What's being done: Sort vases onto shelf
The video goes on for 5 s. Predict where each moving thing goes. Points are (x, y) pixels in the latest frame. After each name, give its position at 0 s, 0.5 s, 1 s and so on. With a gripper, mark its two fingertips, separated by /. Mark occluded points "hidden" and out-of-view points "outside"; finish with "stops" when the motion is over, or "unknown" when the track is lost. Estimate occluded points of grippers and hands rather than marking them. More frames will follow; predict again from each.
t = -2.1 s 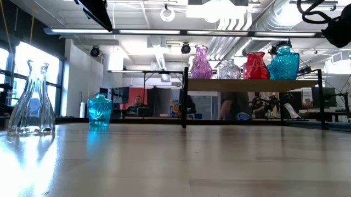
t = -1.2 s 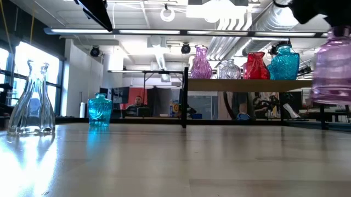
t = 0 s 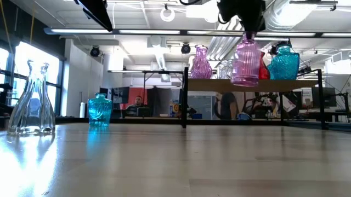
pink ribbed glass bottle vase: (247, 61) (224, 61) (218, 60) (214, 58) (213, 56) (212, 55) (211, 56) stops
robot's right gripper: (250, 41)/(250, 41) (230, 42)/(230, 42) (222, 41)/(222, 41) (223, 41)/(223, 41) (220, 35)/(220, 35) (220, 37)/(220, 37) (218, 40)/(218, 40) (218, 42)/(218, 42) (218, 43)/(218, 43) (219, 38)/(219, 38) (218, 42)/(218, 42)

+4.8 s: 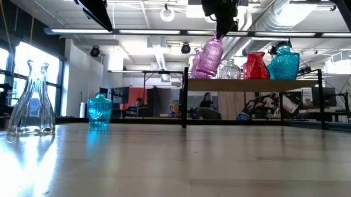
pink ribbed glass bottle vase: (211, 56) (209, 59) (208, 59) (207, 60) (206, 61) (204, 60) stops
robot's right gripper: (219, 40)/(219, 40) (217, 42)/(217, 42) (215, 42)/(216, 43) (212, 42)/(213, 44) (207, 43)/(208, 45) (205, 43)/(206, 45) stops

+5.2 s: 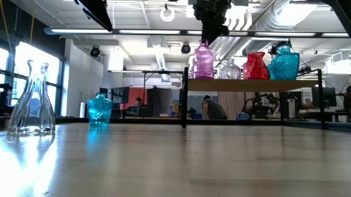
robot's left gripper: (112, 23)/(112, 20) (112, 23)/(112, 20) (112, 23)/(112, 20) (112, 23)/(112, 20) (112, 23)/(112, 20) (112, 23)/(112, 20) (115, 22)/(111, 21) (118, 20)/(115, 19) (104, 18)/(101, 13) (77, 31)/(74, 27) (66, 32)/(62, 28)
robot's right gripper: (203, 43)/(206, 46) (203, 43)/(206, 46) (203, 42)/(206, 45) (211, 30)/(213, 33) (229, 18)/(232, 22) (232, 10)/(235, 14) (231, 2)/(235, 7) outside outside stops

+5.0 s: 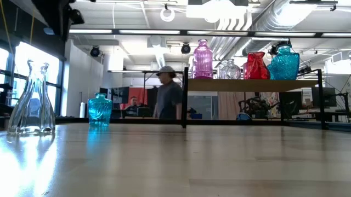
clear tapered glass vase: (33, 102) (33, 102) (34, 102) (34, 102) (36, 102) (41, 101) (43, 100) (45, 100) (60, 93) (101, 62) (141, 31)
robot's left gripper: (66, 32)/(62, 28) (50, 49)/(44, 46) (45, 59)/(40, 56) (52, 59)/(46, 57) (49, 67)/(44, 65) (48, 65)/(47, 65) (47, 65)/(47, 65) (47, 65)/(46, 65) (54, 60)/(54, 60) (86, 34)/(85, 33) (124, 2)/(123, 1)
robot's right gripper: outside outside outside outside outside outside outside outside/(229, 1) outside outside outside

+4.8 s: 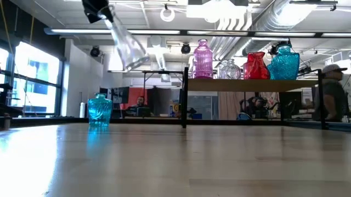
clear tapered glass vase: (125, 43) (152, 22) (167, 15) (174, 11) (176, 9) (176, 9) (177, 9) (179, 11) (187, 7) (214, 3) (239, 1)
robot's left gripper: (111, 14)/(111, 13) outside outside outside outside outside outside outside outside outside outside
robot's right gripper: outside outside/(172, 1) outside outside outside/(151, 1) outside outside outside/(157, 0) outside/(166, 2) outside outside

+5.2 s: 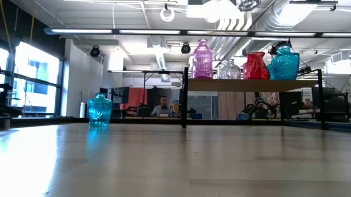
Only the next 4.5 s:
clear tapered glass vase: (248, 1) (245, 22) (243, 45) (242, 57) (241, 61) (239, 65) (238, 67) (237, 67) stops
robot's right gripper: outside (234, 3)/(237, 6) (234, 27)/(238, 29) (234, 40)/(237, 41) (233, 42)/(236, 44) (230, 46)/(233, 47) (229, 49)/(233, 50) (228, 49)/(231, 50) stops

